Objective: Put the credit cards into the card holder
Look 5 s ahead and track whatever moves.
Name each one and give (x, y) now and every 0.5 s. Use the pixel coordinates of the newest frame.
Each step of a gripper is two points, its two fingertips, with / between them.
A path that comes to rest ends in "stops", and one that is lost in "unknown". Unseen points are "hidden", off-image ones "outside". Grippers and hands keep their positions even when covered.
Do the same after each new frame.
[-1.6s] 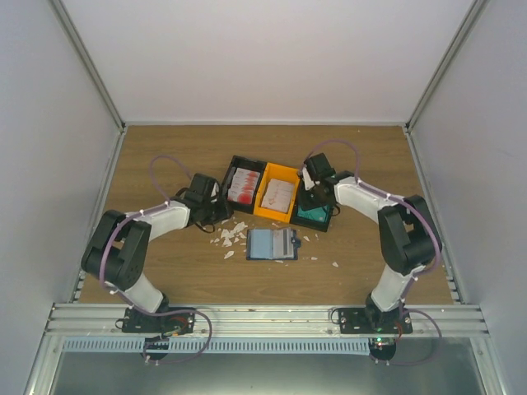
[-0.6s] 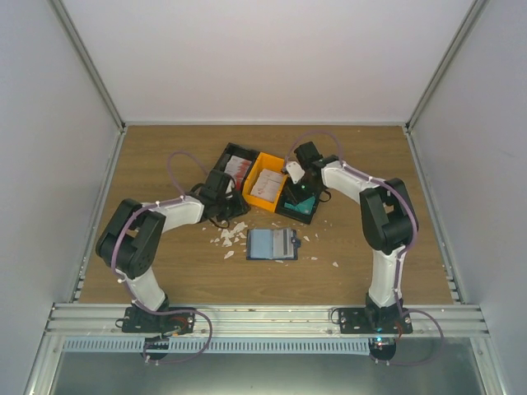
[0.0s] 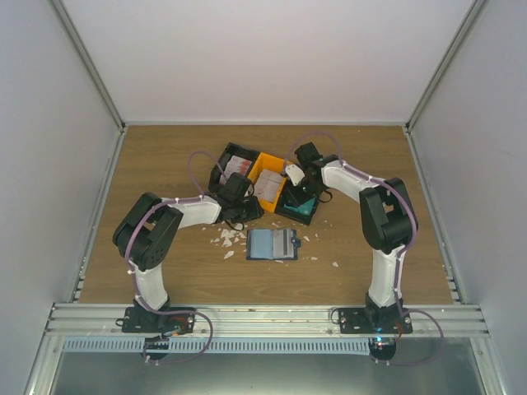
robot's right gripper: (286, 205)/(296, 199) (287, 203)/(294, 199) (286, 210)/(293, 205) (288, 212)/(296, 207) (284, 215)/(294, 209) (282, 214)/(291, 208) (284, 211)/(290, 207) (284, 215)/(294, 207) (285, 214)/(293, 208) stops

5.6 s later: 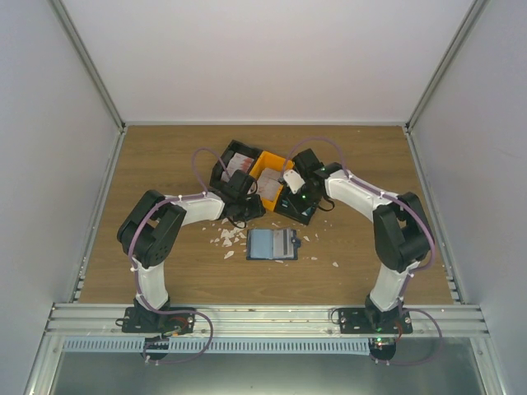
teal credit card: (301, 203) (301, 198) (295, 189) (276, 191) (262, 202) (256, 214) (255, 230) (259, 237) (263, 241) stops
robot's left gripper: (258, 213)/(265, 211) (258, 212)/(265, 210) (250, 204)/(264, 201) (246, 205)/(259, 206) (258, 208)/(260, 208) (255, 216)/(255, 216) (251, 239)/(251, 239) (256, 244)/(257, 244) (261, 247)/(261, 247) stops
robot's right gripper: (289, 209)/(292, 207) (295, 202)/(296, 202) (297, 176)/(299, 176) (276, 189)/(276, 189) (266, 196)/(267, 195) (274, 204)/(281, 202) (288, 246)/(302, 243) (291, 248)/(308, 245) (291, 250)/(304, 248) stops

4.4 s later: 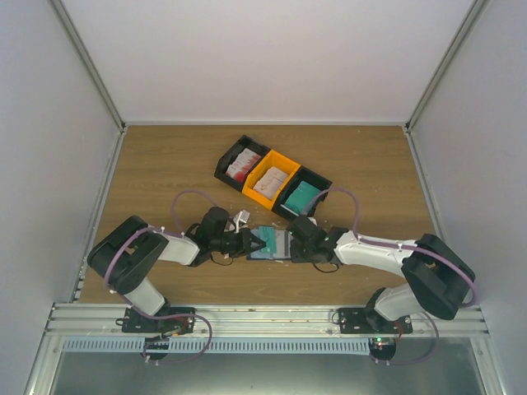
teal credit card: (267, 239) (265, 238) (264, 239) (267, 241) (271, 242) (275, 241) (279, 241) (279, 241) (279, 241) (279, 241) (274, 243)
robot's left gripper: (265, 245)/(265, 245) (264, 245)/(264, 245) (261, 242)/(261, 242) (264, 248)/(265, 247) (267, 247)/(268, 247) (271, 246)/(271, 246) (275, 246)/(277, 246) (273, 245)/(274, 245) (273, 246)/(276, 245) (270, 245)/(280, 245) (264, 247)/(280, 247)

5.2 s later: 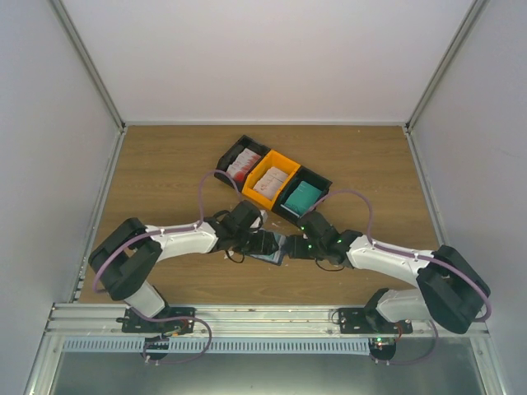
robot's left gripper: (259, 247)/(278, 248) (255, 246)/(273, 246) (261, 244)/(270, 245) (268, 246)/(275, 248) (266, 240)/(278, 243) (263, 235)/(276, 237) (236, 224)/(248, 223) stops
robot's right gripper: (285, 247)/(301, 248) (283, 246)/(298, 247) (281, 246)/(293, 246) (279, 242)/(291, 242) (282, 229)/(298, 229) (293, 203)/(309, 201) (280, 209)/(297, 201) (277, 217)/(290, 209) (278, 217)/(287, 212) (279, 215)/(288, 209) (279, 217)/(291, 209)

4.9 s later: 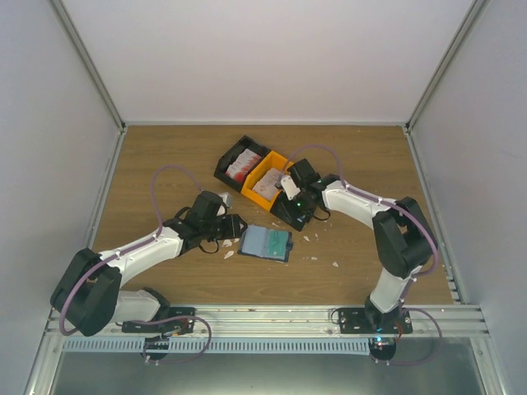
teal credit card: (296, 207) (296, 207) (296, 207) (296, 207) (296, 205) (296, 199) (281, 207) (269, 224) (268, 231) (272, 234) (279, 238)
robot's left gripper: (234, 227)/(247, 226) (234, 228)/(246, 226) (234, 228)/(246, 226) (234, 228)/(246, 227) (234, 228)/(246, 227) (234, 227)/(247, 226) (246, 215)/(260, 216) (262, 220)/(265, 222) (264, 227)/(264, 227) (263, 230)/(268, 234) (238, 236)/(253, 235)
robot's right gripper: (279, 216)/(292, 209) (277, 220)/(288, 213) (279, 215)/(286, 211) (281, 215)/(286, 212) (282, 212)/(286, 210) (291, 197)/(292, 196) (278, 202)/(279, 201) (268, 219)/(269, 219) (274, 234)/(276, 231) (278, 237)/(278, 237) (286, 241)/(286, 241)

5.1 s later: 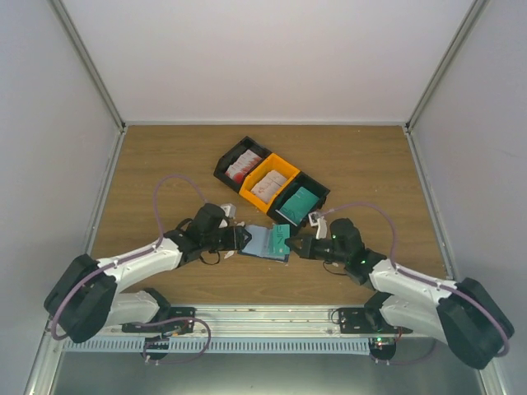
teal credit card: (281, 239) (275, 240) (272, 236) (275, 236) (277, 239) (274, 241) (271, 243) (269, 243) (269, 242) stops
robot's left gripper: (236, 238)/(251, 236) (231, 239)/(243, 238) (231, 236)/(241, 235) (232, 237)/(241, 236) (235, 242)/(243, 241) (237, 242)/(246, 241) (238, 242)/(246, 241) (238, 243)/(245, 242) stops
robot's right gripper: (286, 241)/(286, 241) (279, 242)/(280, 242) (274, 236)/(275, 236) (281, 232)/(282, 233) (279, 241)/(280, 241) (278, 243)/(278, 244) (275, 245)/(276, 246) (272, 243)/(272, 244) stops

